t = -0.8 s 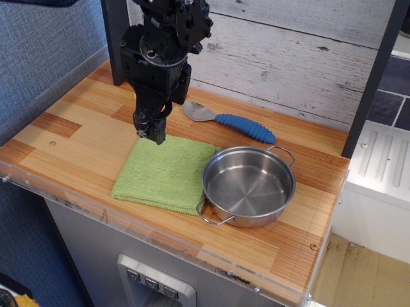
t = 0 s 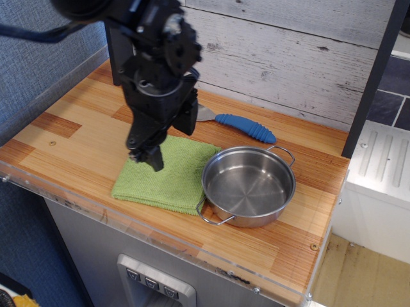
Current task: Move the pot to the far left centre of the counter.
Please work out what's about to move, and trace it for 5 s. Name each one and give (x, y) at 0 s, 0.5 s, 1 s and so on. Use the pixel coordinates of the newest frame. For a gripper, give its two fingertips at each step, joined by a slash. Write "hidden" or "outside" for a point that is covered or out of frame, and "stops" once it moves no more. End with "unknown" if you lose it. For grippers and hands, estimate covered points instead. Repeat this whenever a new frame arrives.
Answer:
steel pot: (248, 186) (248, 186) (248, 186) (248, 186) (248, 186) (248, 175) (243, 157) (224, 127) (181, 103) (136, 101) (86, 106)
black robot gripper: (158, 169)/(189, 134) (171, 172)/(211, 144) (181, 177)/(227, 157) (187, 183)/(231, 170) (199, 183)/(222, 179) (202, 180)/(217, 177) (198, 167)/(208, 164) (180, 139)/(190, 136) (140, 119)/(150, 114) (100, 120)/(110, 114) (56, 128)/(65, 121)

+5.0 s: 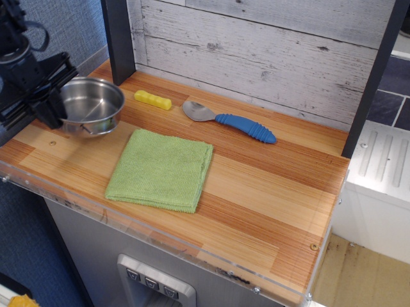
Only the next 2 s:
steel pot: (86, 106) (86, 110) (86, 114) (85, 117) (84, 117)
black robot gripper: (56, 128)/(65, 121) (55, 138)/(72, 123) (55, 148)/(79, 126) (57, 150)/(88, 122) (68, 117)/(104, 90)

